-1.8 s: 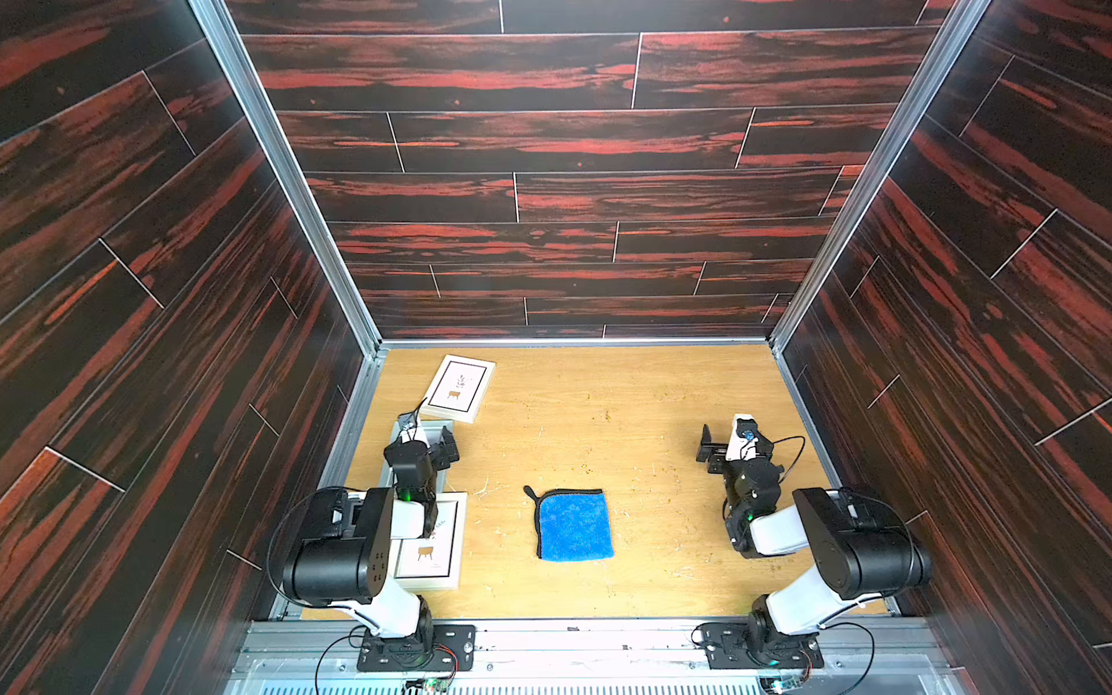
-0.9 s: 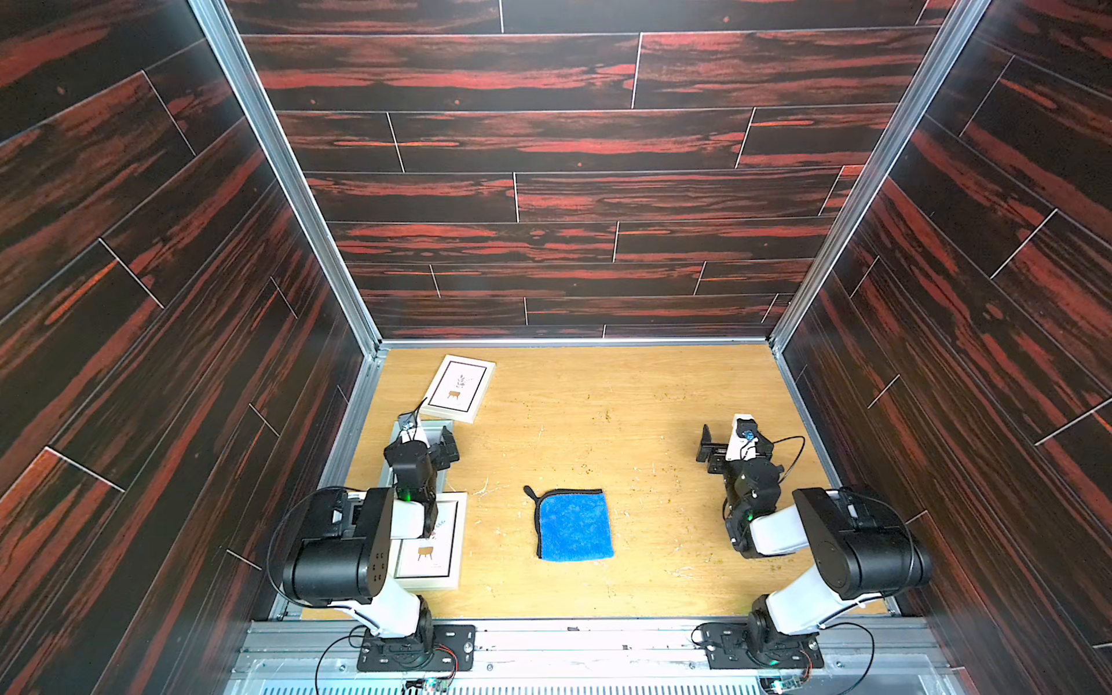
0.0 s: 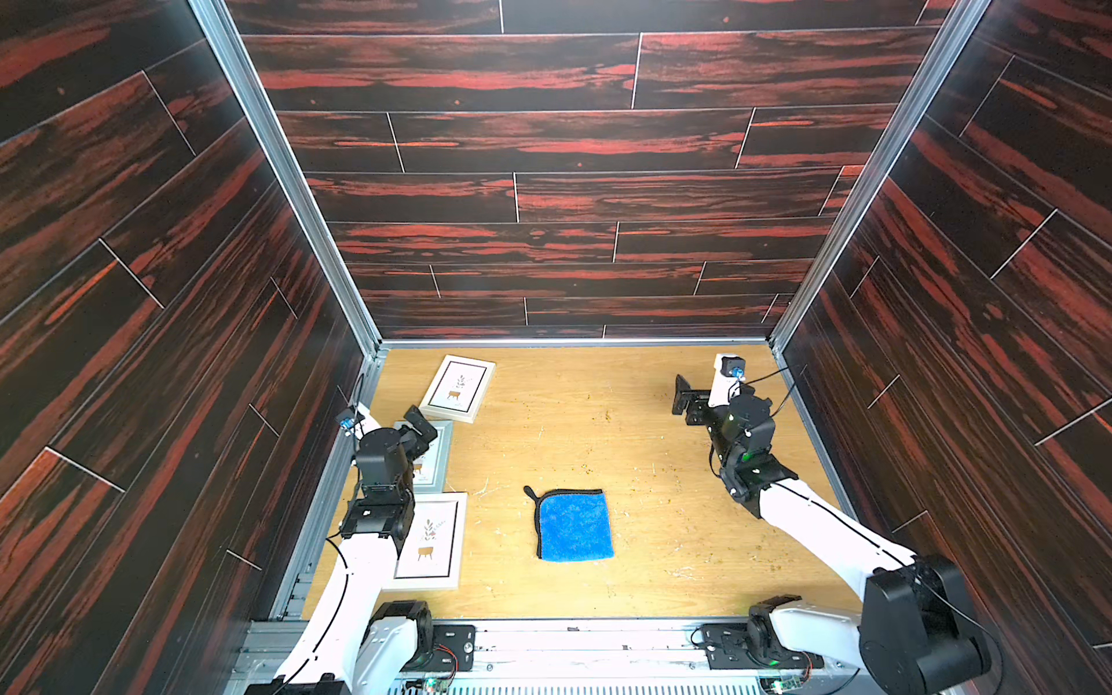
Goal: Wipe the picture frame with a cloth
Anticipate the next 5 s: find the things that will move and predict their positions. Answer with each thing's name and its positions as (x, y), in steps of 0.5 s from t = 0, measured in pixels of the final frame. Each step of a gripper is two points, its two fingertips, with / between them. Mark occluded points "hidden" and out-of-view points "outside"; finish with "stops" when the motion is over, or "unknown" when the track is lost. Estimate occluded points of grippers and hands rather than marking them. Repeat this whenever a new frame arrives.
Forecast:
blue cloth: (573, 525) (573, 525) (573, 525) (573, 525) (573, 524) (573, 518) (573, 511) (592, 469) (605, 467) (616, 462) (631, 456)
white picture frame: (457, 387) (457, 387) (457, 387) (457, 387) (457, 387) (457, 387) (457, 387) (457, 387) (457, 387) (460, 389) (491, 398)
robot's left gripper: (378, 436)/(415, 408) (405, 463)/(441, 438) (440, 456)/(483, 445) (422, 460)/(467, 445) (393, 477)/(437, 454) (395, 478)/(438, 455) (399, 478)/(442, 456) (440, 411)/(477, 398) (467, 402)/(498, 396) (473, 402)/(499, 398) (506, 411)/(531, 410)
robot's right gripper: (676, 377)/(722, 376) (694, 390)/(738, 394) (680, 437)/(720, 432) (598, 489)/(632, 469) (557, 535)/(589, 507) (563, 539)/(587, 517) (570, 524)/(572, 523) (598, 472)/(601, 471) (610, 470)/(613, 469) (620, 467)/(623, 466) (640, 461)/(643, 461)

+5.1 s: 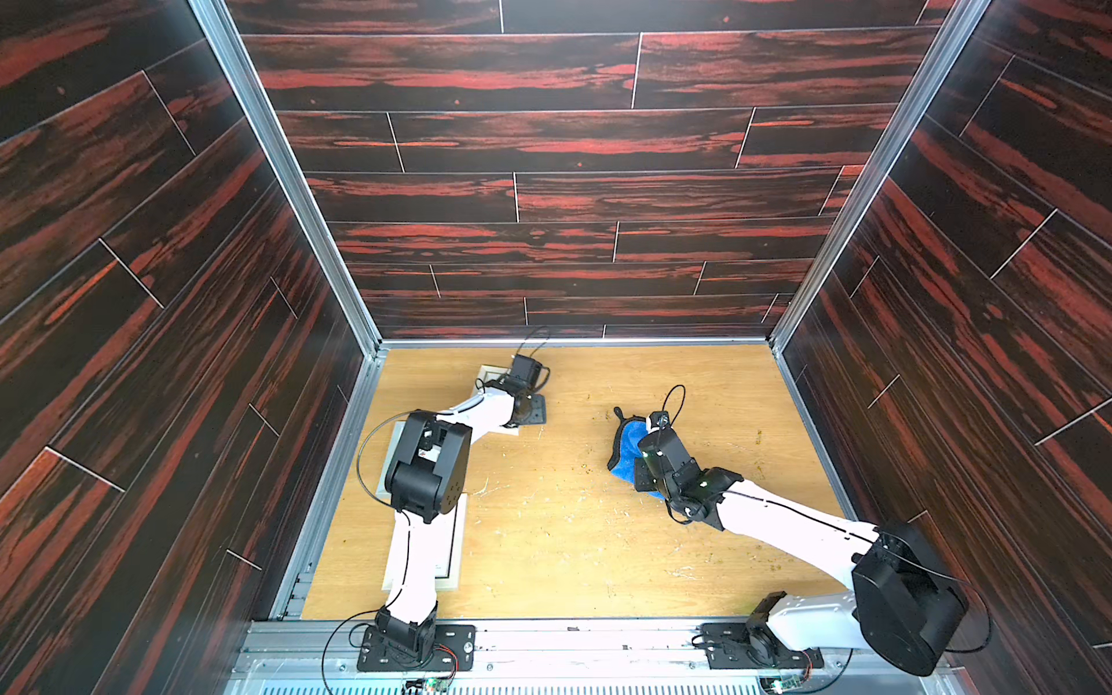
blue cloth: (634, 455) (639, 445) (607, 429) (583, 423) (587, 446) (589, 449) (593, 451) (594, 438) (604, 451) (609, 455) (612, 445)
white picture frame: (499, 400) (546, 431) (546, 431) (546, 431) (561, 436) (576, 442) (580, 443) (586, 446) (591, 449) (595, 453) (599, 456)
robot's left gripper: (516, 416)/(541, 415) (564, 448)/(591, 447) (492, 434)/(523, 427) (509, 446)/(530, 441) (531, 450)/(546, 448) (550, 458)/(563, 459) (551, 460)/(564, 460) (557, 462)/(569, 463) (562, 465)/(574, 466) stops
robot's right gripper: (643, 460)/(647, 459) (648, 450)/(651, 450) (613, 431)/(616, 431) (582, 418)/(585, 417) (591, 452)/(594, 451) (601, 454)/(604, 453) (602, 442)/(605, 441) (601, 430)/(603, 429) (614, 457)/(617, 457) (618, 443)/(621, 443) (618, 439)/(621, 439)

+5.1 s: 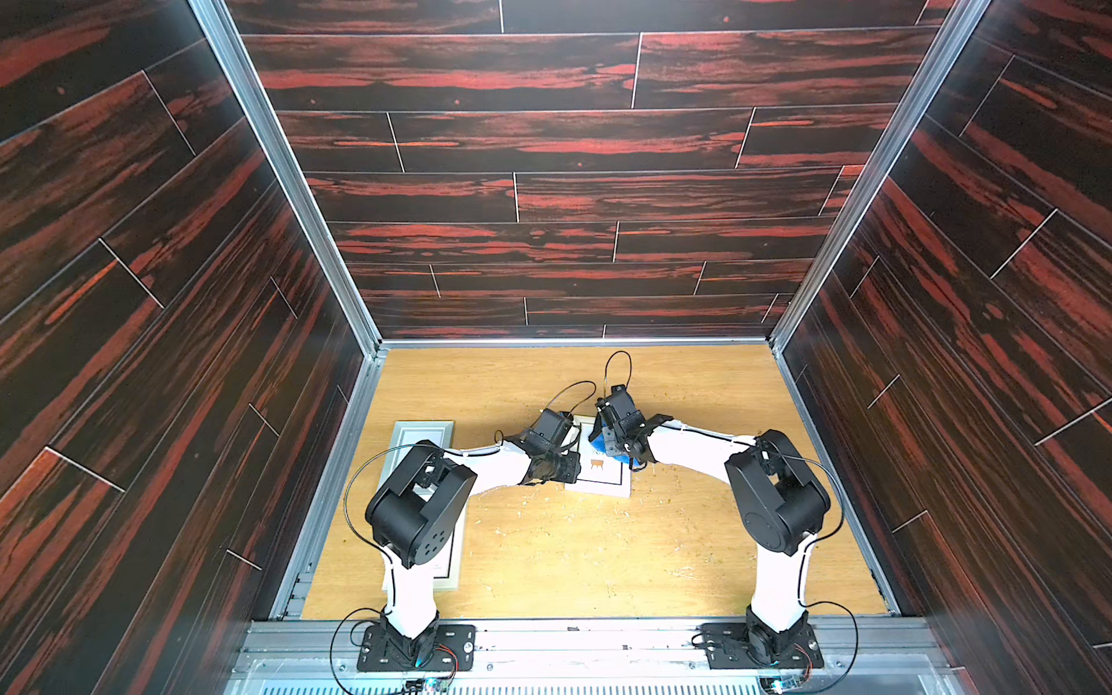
robot's right gripper: (620, 436)/(624, 436) (609, 429)/(612, 429) (622, 429)/(625, 429) (605, 423)/(608, 423) (600, 423)/(603, 423) (609, 433)/(612, 433) (621, 436)/(624, 436) (625, 432)/(627, 432) (620, 443)/(623, 443) (614, 453)/(617, 452) (608, 444)/(611, 444)

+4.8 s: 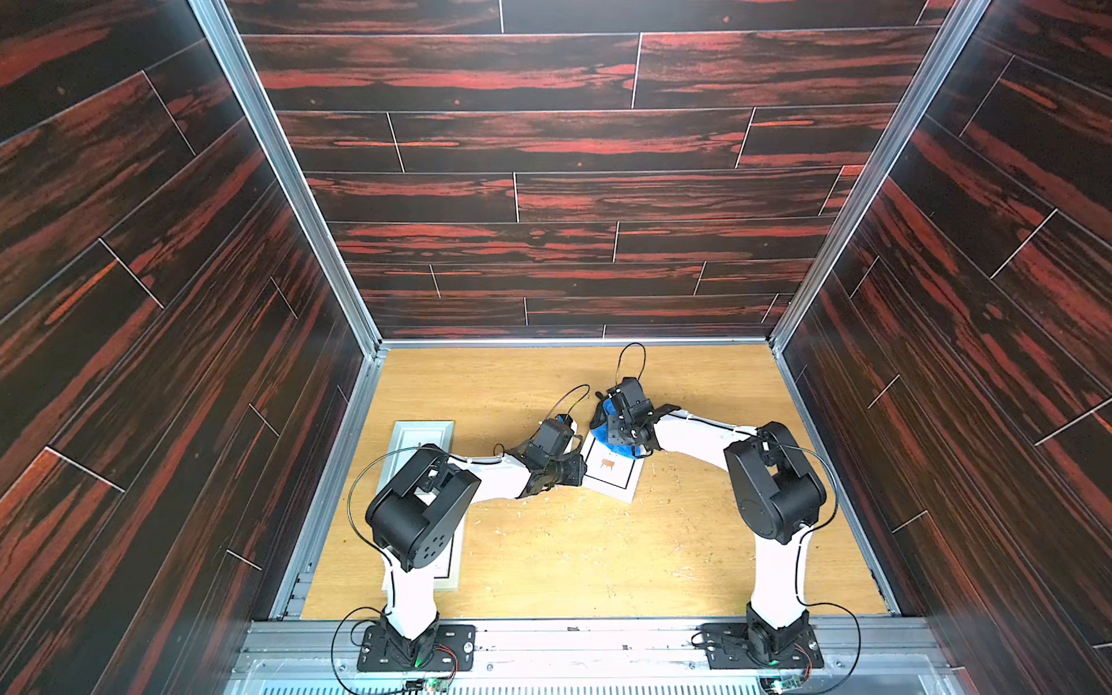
blue cloth: (617, 433) (617, 433) (617, 433) (606, 440) (601, 443) (606, 440) (617, 433) (614, 437) (620, 452) (623, 468) (620, 465)
robot's right gripper: (619, 430)/(622, 430) (613, 432)/(616, 432) (613, 433)/(616, 433) (607, 437)/(610, 437) (601, 442)/(604, 442) (606, 437)/(609, 437) (610, 422)/(613, 422) (621, 430)/(624, 430) (631, 450)/(634, 449) stops

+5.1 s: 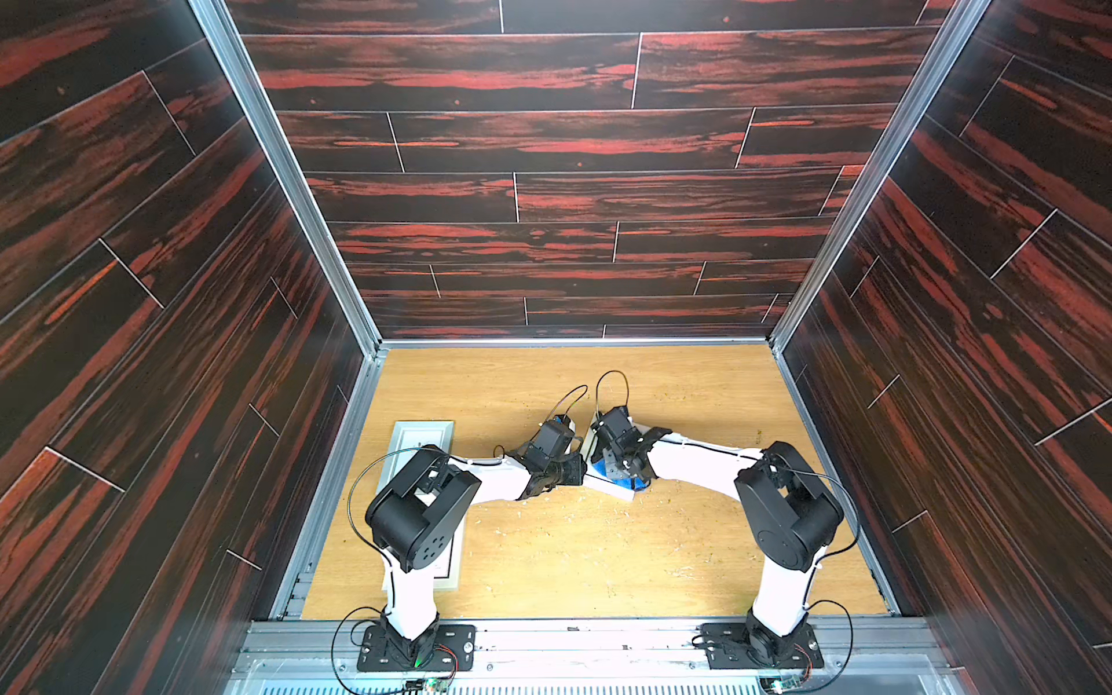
blue cloth: (619, 464) (626, 457) (620, 461) (620, 456) (620, 451) (620, 447) (619, 450) (617, 452) (609, 440) stops
robot's right gripper: (623, 461)/(626, 461) (625, 457)/(628, 456) (615, 463)/(618, 463) (619, 465)/(622, 465) (626, 439)/(629, 439) (629, 433)/(632, 433) (622, 453)/(625, 452) (616, 451)/(619, 451) (611, 434)/(614, 434) (612, 429)/(615, 429) (619, 429)/(622, 429)

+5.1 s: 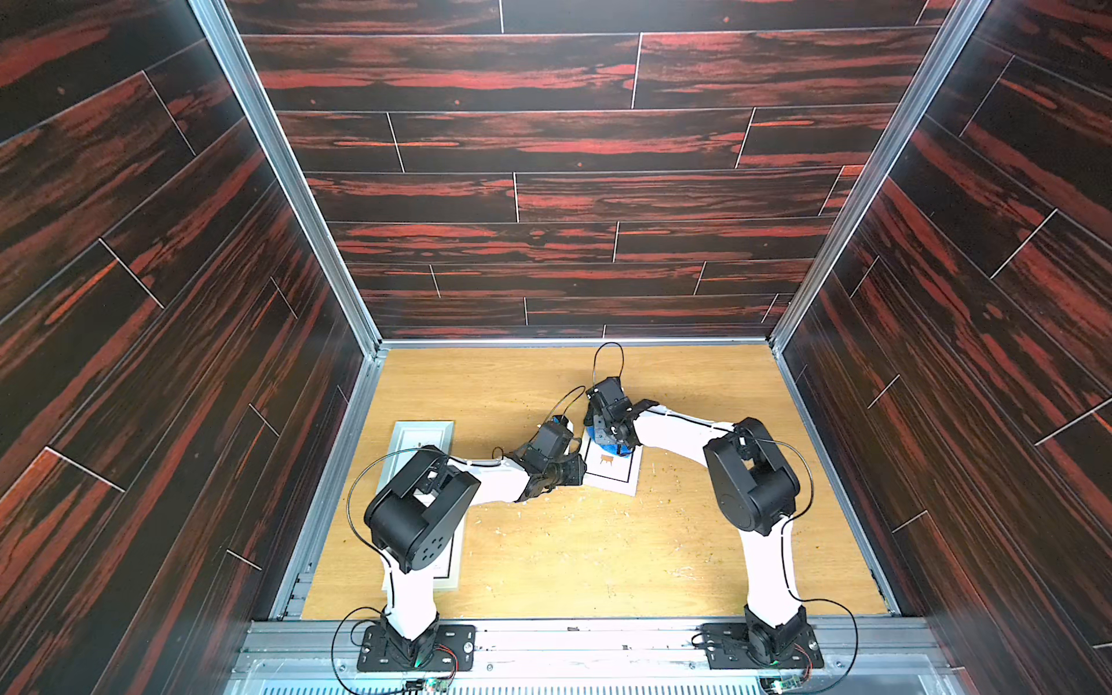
blue cloth: (612, 434) (613, 433) (615, 453) (619, 460) (621, 462) (624, 463) (617, 464) (613, 466) (619, 471) (626, 475) (631, 478)
robot's right gripper: (613, 428)/(615, 428) (614, 425)/(616, 424) (628, 449)/(631, 449) (626, 453)/(629, 453) (634, 449)/(637, 449) (636, 450)/(639, 450) (632, 450)/(635, 450) (627, 454)/(630, 453) (620, 467)/(623, 466) stops

